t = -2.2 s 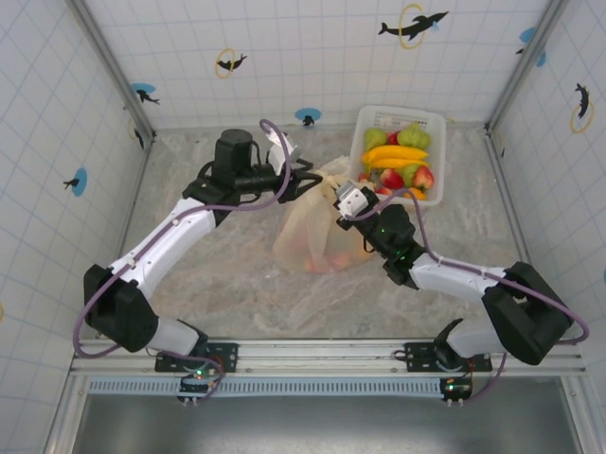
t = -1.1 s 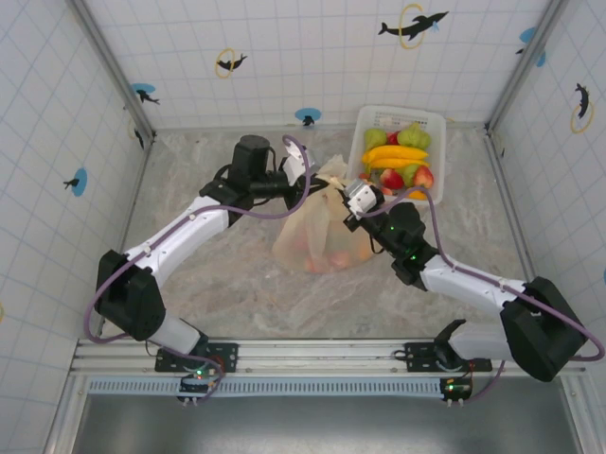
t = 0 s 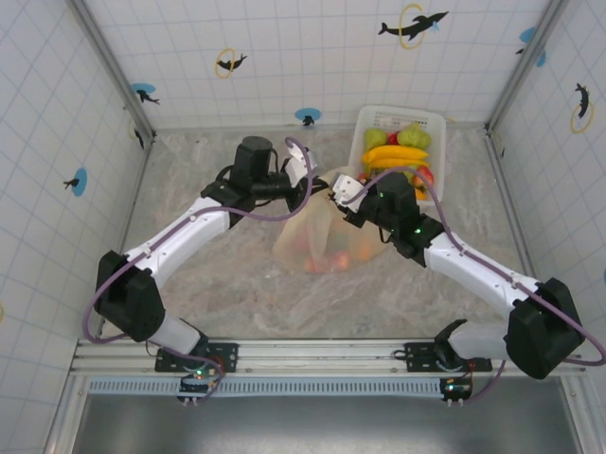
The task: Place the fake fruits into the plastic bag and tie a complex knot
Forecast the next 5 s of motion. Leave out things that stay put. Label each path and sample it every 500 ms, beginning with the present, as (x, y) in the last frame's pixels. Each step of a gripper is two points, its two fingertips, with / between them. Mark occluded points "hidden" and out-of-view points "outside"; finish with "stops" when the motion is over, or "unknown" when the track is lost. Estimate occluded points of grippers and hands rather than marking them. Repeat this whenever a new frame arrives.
robot's left gripper: (329, 185)/(329, 185) (321, 173)/(328, 190) (298, 176)/(307, 189) (329, 207)/(335, 216) (336, 213)/(340, 220) (335, 214)/(339, 221) (316, 201)/(323, 212) (297, 167)/(307, 177) (318, 172)/(325, 175) (324, 180)/(331, 182) (327, 183)/(328, 183)
robot's right gripper: (330, 194)/(336, 184) (337, 182)/(337, 181) (338, 181)/(339, 181) (333, 185)/(333, 185) stops

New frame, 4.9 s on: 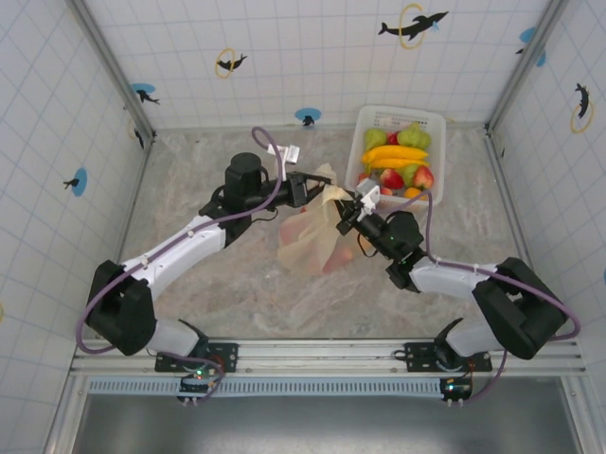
robot's left gripper: (326, 182)/(330, 183) (326, 182)/(326, 182) (326, 182)/(326, 182) (328, 185)/(328, 185) (328, 184)/(329, 184) (328, 184)/(329, 184) (328, 184)/(329, 184) (320, 178)/(321, 178) (303, 179)/(303, 179) (285, 188)/(285, 188) (271, 201)/(272, 200)
robot's right gripper: (330, 186)/(330, 186) (327, 192)/(336, 184) (355, 208)/(381, 183) (352, 244)/(365, 230) (346, 219)/(357, 207) (347, 206)/(354, 199) (349, 200)/(352, 198) (360, 202)/(360, 202) (380, 218)/(381, 218) (399, 221)/(399, 221) (401, 221)/(401, 221)

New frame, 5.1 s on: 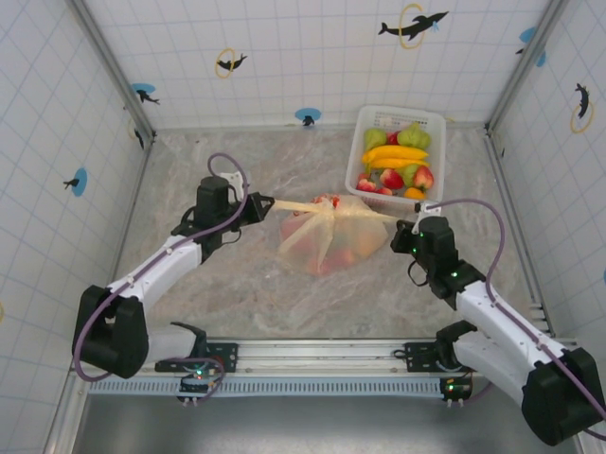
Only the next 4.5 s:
robot's left gripper: (271, 200)/(271, 200) (259, 192)/(268, 189) (219, 159)/(242, 155) (160, 178)/(196, 165) (166, 187)/(201, 174) (177, 200)/(210, 191) (184, 206)/(217, 202) (178, 209)/(211, 205) stops
robot's right gripper: (400, 222)/(400, 222) (387, 217)/(399, 217) (397, 190)/(433, 185) (451, 187)/(490, 200) (449, 196)/(484, 210) (440, 195)/(473, 206) stops

